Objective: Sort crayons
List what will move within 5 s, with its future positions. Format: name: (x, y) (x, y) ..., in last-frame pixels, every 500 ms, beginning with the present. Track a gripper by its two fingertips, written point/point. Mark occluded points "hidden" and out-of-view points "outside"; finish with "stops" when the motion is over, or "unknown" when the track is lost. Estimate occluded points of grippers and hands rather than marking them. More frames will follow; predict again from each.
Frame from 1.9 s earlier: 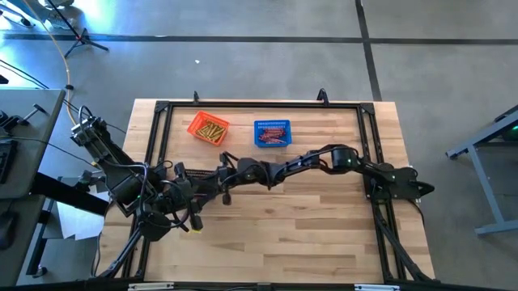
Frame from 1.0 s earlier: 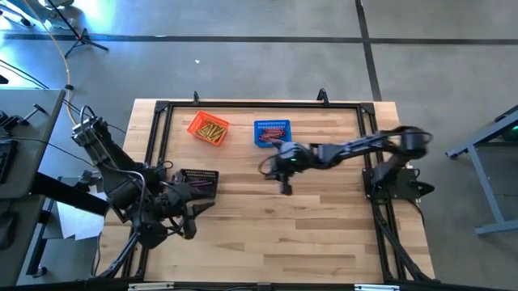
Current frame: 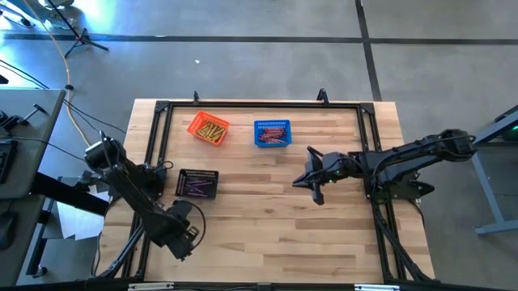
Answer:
robot's left gripper: (177, 217)/(182, 221) (178, 215)/(183, 219) (176, 212)/(182, 215) (179, 216)/(185, 219) (182, 220)/(183, 221) (201, 206)/(202, 206) (199, 179)/(199, 179) (193, 177)/(196, 179) (204, 177)/(208, 180) (225, 180)/(229, 185) (232, 182)/(235, 187)
robot's right gripper: (293, 185)/(293, 184) (294, 186)/(293, 185) (294, 186)/(293, 185) (293, 186)/(293, 184) (294, 186)/(293, 185) (297, 190)/(297, 189) (307, 176)/(307, 174) (309, 174)/(309, 172) (314, 168)/(314, 167) (320, 164)/(320, 163) (321, 162)/(321, 160)

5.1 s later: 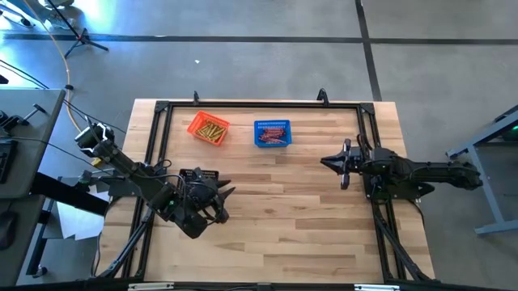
robot's left gripper: (231, 182)/(235, 187) (232, 182)/(235, 187) (235, 191)/(237, 197) (232, 170)/(234, 175) (212, 160)/(213, 164) (209, 154)/(210, 158) (205, 152)/(206, 156) (205, 164)/(204, 167) (203, 146)/(203, 148) stops

